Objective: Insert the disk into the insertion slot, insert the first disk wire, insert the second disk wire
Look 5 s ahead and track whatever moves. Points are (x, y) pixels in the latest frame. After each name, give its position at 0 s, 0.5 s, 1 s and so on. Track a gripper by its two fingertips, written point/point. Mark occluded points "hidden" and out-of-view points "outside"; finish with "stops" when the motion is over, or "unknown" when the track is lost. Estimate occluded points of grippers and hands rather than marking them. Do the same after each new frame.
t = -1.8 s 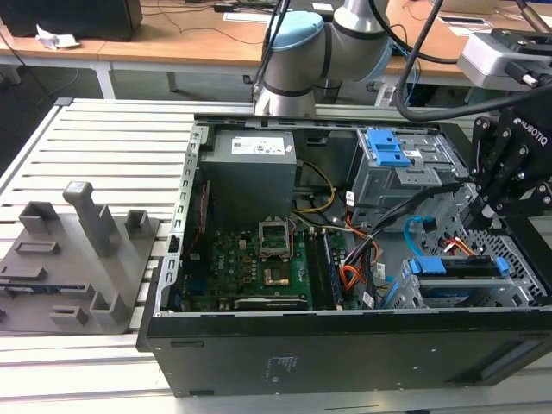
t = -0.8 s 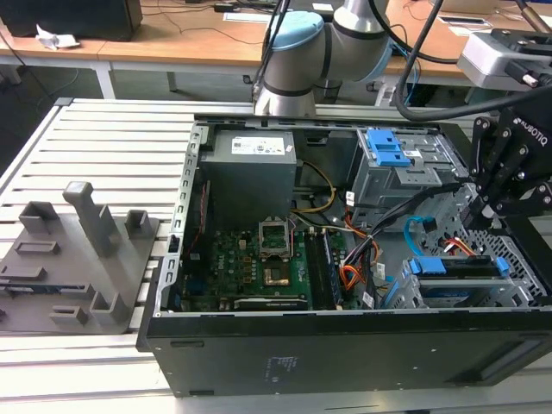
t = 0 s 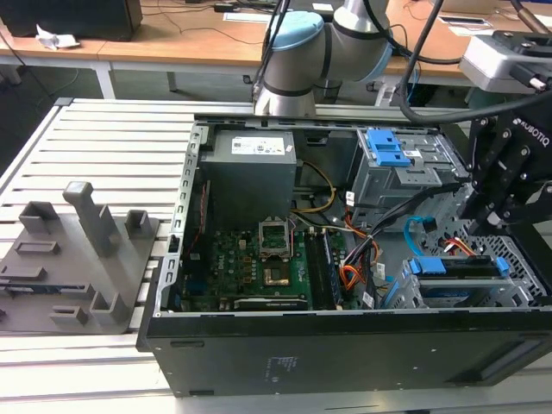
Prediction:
gripper: (470, 216)/(479, 230) (470, 216)/(482, 230) (467, 212)/(479, 225) (461, 202)/(472, 215) (459, 200)/(470, 213) (458, 200)/(471, 213) (453, 201)/(466, 213) (446, 198)/(458, 210) (428, 203)/(440, 216) (423, 212)/(434, 224) (423, 215)/(433, 226)

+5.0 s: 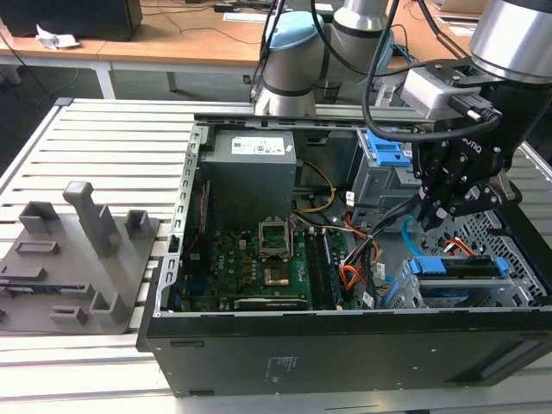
blue SATA cable: (414, 232) (415, 232) (417, 234) (420, 237) (423, 241) (425, 241) (428, 241) (430, 241) (432, 240) stops
gripper: (423, 215)/(433, 226) (426, 219)/(430, 222) (432, 229)/(435, 233) (440, 235)/(444, 239) (445, 245)/(449, 249) (445, 245)/(449, 250) (444, 245)/(447, 250) (450, 245)/(453, 250) (457, 248)/(460, 252) (461, 248)/(464, 252) (463, 249)/(466, 253)

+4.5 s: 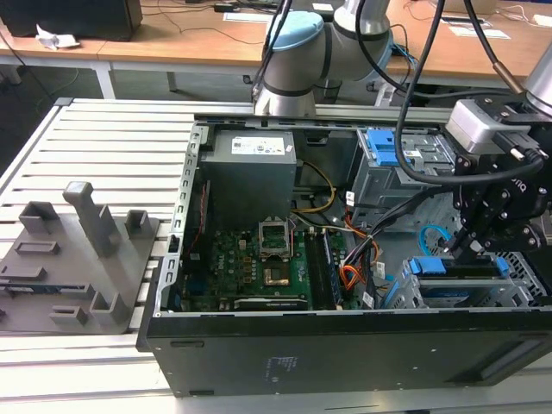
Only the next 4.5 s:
gripper: (461, 248)/(464, 252) (463, 249)/(466, 253) (464, 249)/(467, 254) (464, 250)/(467, 254) (466, 252)/(468, 256) (466, 254)/(469, 258) (465, 255)/(468, 259) (470, 244)/(476, 254) (487, 227)/(487, 228) (485, 225)/(485, 225)

